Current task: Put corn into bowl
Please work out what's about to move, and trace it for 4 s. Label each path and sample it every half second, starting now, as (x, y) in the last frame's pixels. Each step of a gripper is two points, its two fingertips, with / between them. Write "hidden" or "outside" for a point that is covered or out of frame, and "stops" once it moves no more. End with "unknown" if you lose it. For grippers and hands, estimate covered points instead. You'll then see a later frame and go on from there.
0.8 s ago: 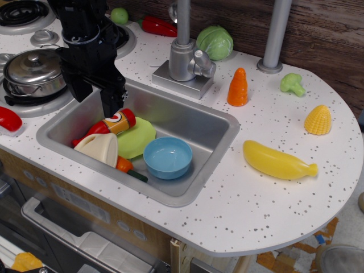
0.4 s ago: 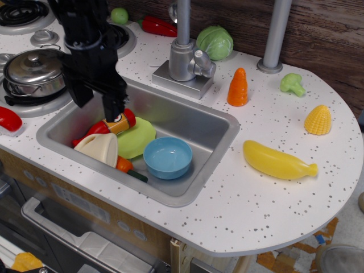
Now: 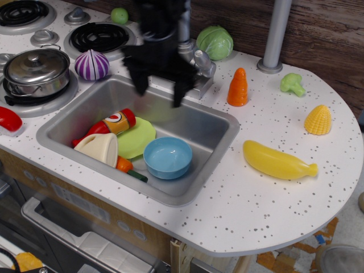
yellow toy corn: (318, 121) (318, 121) (318, 121) (318, 121) (318, 121) (316, 121) (271, 118) (215, 114) (177, 117)
black robot gripper: (140, 95)/(176, 107) (226, 76)/(266, 85) (272, 89)/(312, 99) (292, 100)/(331, 109) (298, 113)/(338, 122) (300, 123)/(332, 130) (257, 121)/(284, 129) (204, 116)/(227, 126) (167, 119)/(188, 130)

